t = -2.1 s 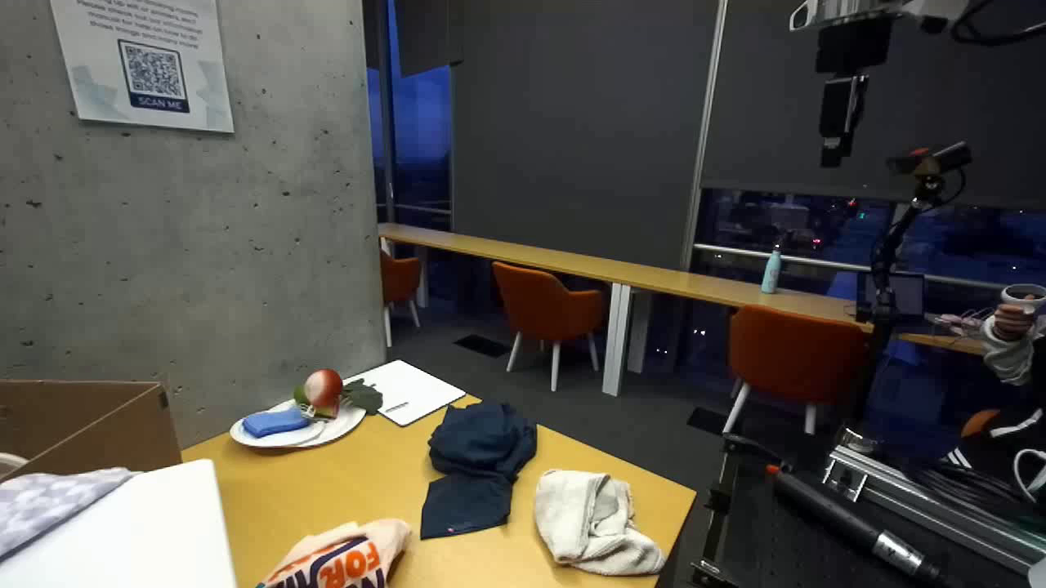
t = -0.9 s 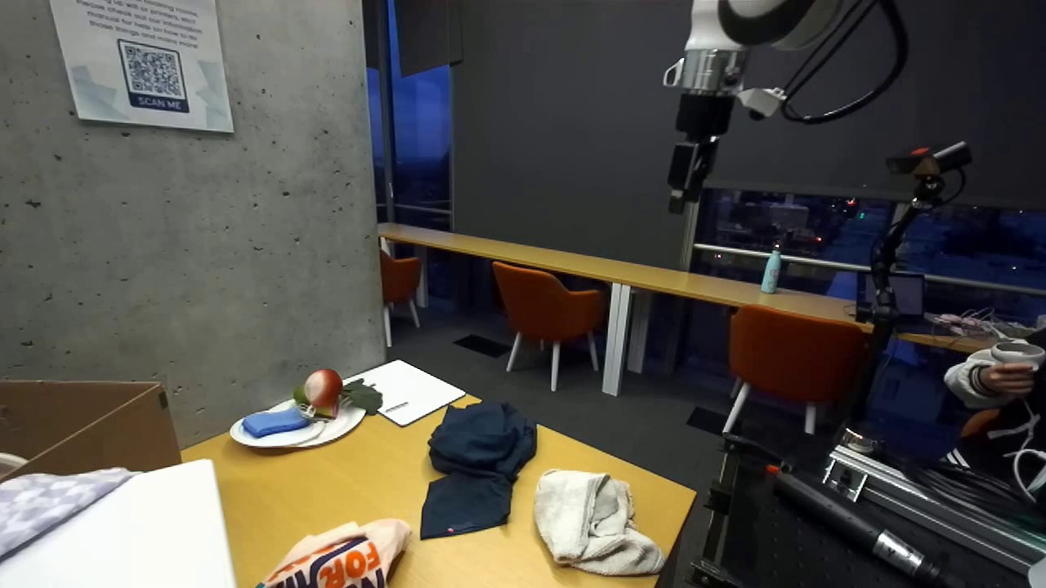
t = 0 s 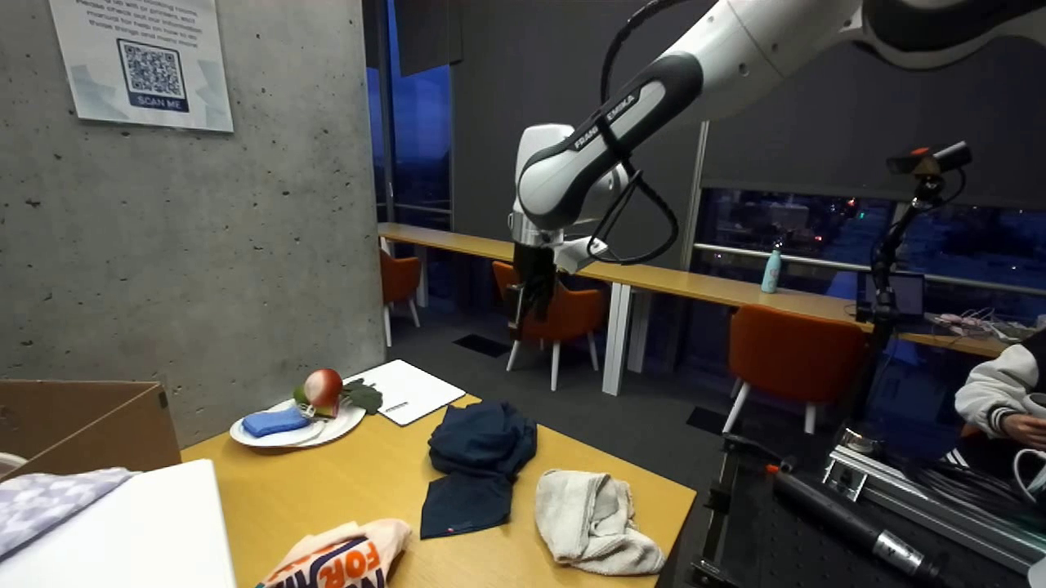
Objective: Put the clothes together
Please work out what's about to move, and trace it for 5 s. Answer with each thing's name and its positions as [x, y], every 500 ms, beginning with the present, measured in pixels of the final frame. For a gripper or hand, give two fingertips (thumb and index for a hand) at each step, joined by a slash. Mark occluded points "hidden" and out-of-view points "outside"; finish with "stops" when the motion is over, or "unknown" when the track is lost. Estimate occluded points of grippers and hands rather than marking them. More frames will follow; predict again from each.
navy blue garment: [477, 466] [477, 466] [477, 466] [477, 468] [477, 469] [475, 468] [443, 470] [397, 473] [330, 480] [345, 523] [361, 550]
operator's hand: [1033, 418]/[1044, 428] [1023, 429]/[1044, 441] [1025, 446]/[1044, 459] [1025, 447]/[1043, 460] [1025, 448]/[1043, 461] [1033, 444]/[1044, 457] outside outside outside outside outside
gripper: [543, 319]/[520, 335] [510, 372]/[485, 394] [504, 412]/[480, 437] [506, 440]/[482, 467] [504, 454]/[490, 470] [492, 451]/[490, 453] [448, 405]/[446, 407] [373, 368]/[370, 370] [317, 371]/[314, 373] [334, 457]/[331, 461] [353, 561]/[351, 567]

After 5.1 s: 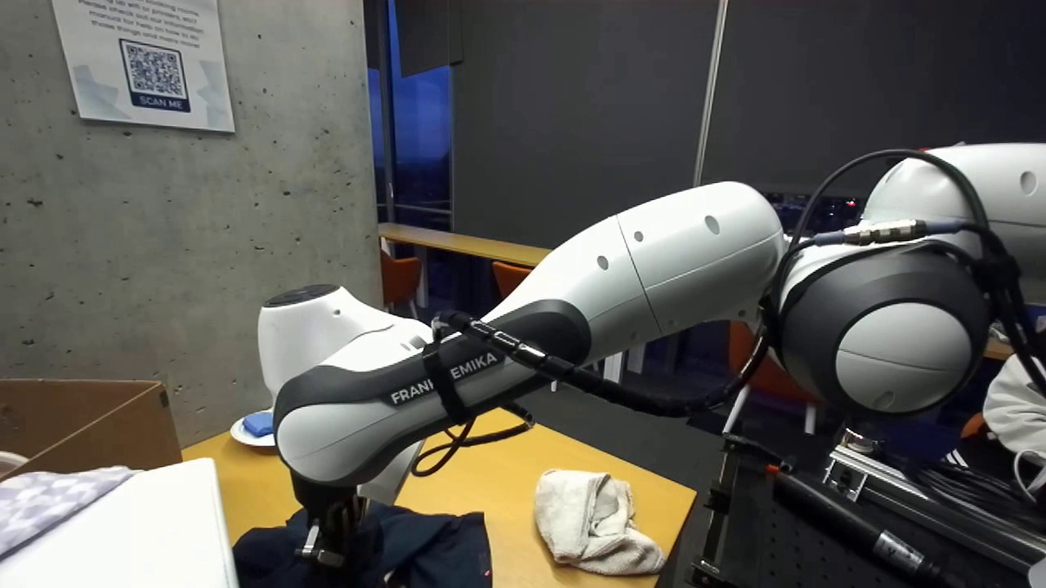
navy blue garment: [363, 554] [360, 551] [361, 553] [362, 553] [357, 549] [350, 545] [367, 535] [406, 521] [445, 507] [508, 518] [542, 528]
peach printed shirt: [337, 567] [337, 567] hidden hidden hidden [353, 559] [378, 552] [426, 539] [474, 526] [547, 536] [587, 546]
gripper: [350, 562]/[345, 571] [345, 496]/[320, 534] [367, 534]/outside [394, 558]/outside [399, 572]/outside [388, 562]/[387, 566] [397, 485]/[396, 488] [421, 429]/[420, 432] [468, 412]/[466, 415] [568, 434]/[567, 438] [637, 469]/[636, 473]

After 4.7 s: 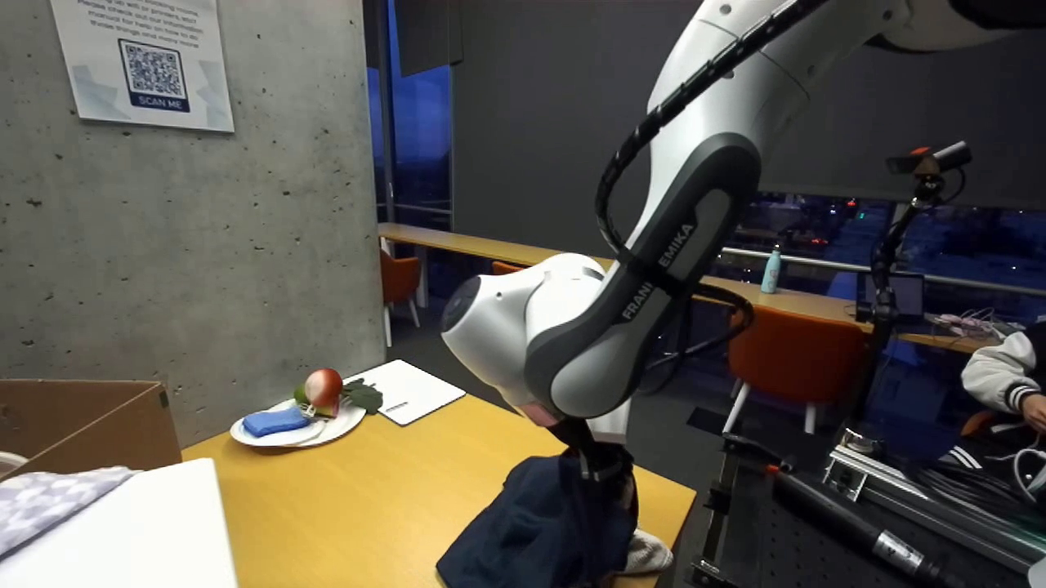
navy blue garment: [541, 528] [543, 529] [541, 528] [543, 528] [544, 528] [545, 528] [546, 529] [534, 528] [527, 528] [523, 529] [505, 533]
peach printed shirt: [585, 544] [588, 547] [583, 544] [587, 544] [587, 544] [587, 545] [587, 546] [576, 555] [571, 558] [568, 560] [550, 564]
light grey towel: [605, 526] [604, 526] [600, 523] [600, 523] [600, 523] [600, 523] [600, 523] [592, 521] [589, 521] [583, 521] [564, 524]
operator's hand: [1043, 399]/[1044, 412] [1041, 412]/[1044, 425] outside [1040, 393]/[1044, 403] [1025, 387]/[1043, 397] [1013, 400]/[1030, 409] [1000, 413]/[1018, 421] [999, 426]/[1017, 434] [999, 431]/[1017, 440] [1006, 428]/[1024, 437] [1022, 419]/[1037, 428]
gripper: [624, 460]/[624, 464] [625, 468]/[624, 472] [621, 451]/[613, 471] [618, 417]/[600, 459] [612, 417]/[592, 460] [606, 437]/[581, 480] [633, 452]/[608, 493] [613, 480]/[584, 518] [606, 499]/[576, 536] [596, 510]/[578, 533] [578, 515]/[571, 524]

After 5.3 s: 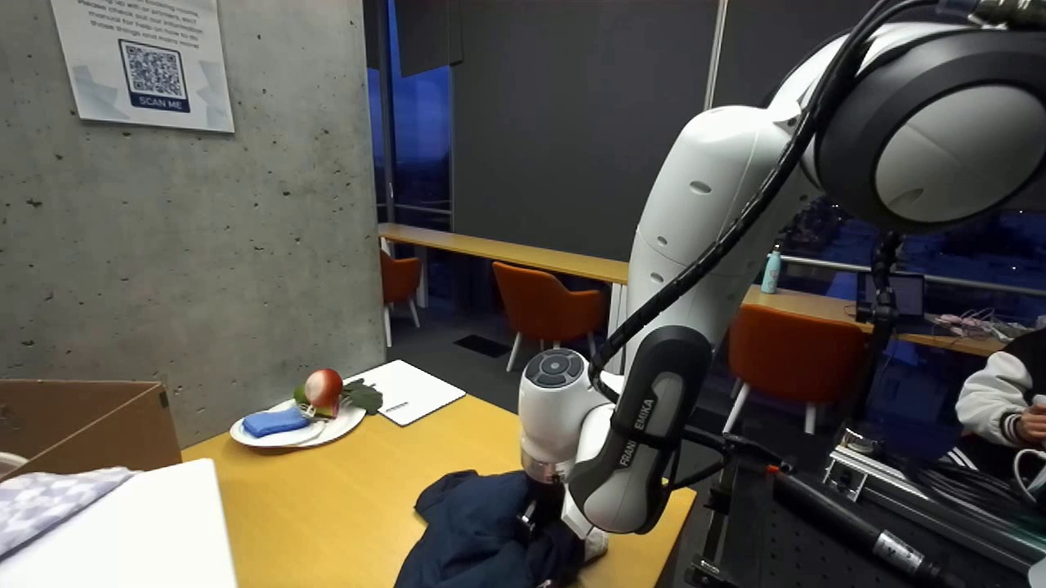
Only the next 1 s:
navy blue garment: [489, 537] [458, 549] [447, 572]
gripper: [550, 517]/[546, 523] [500, 516]/[497, 520] [476, 579]/[473, 586]

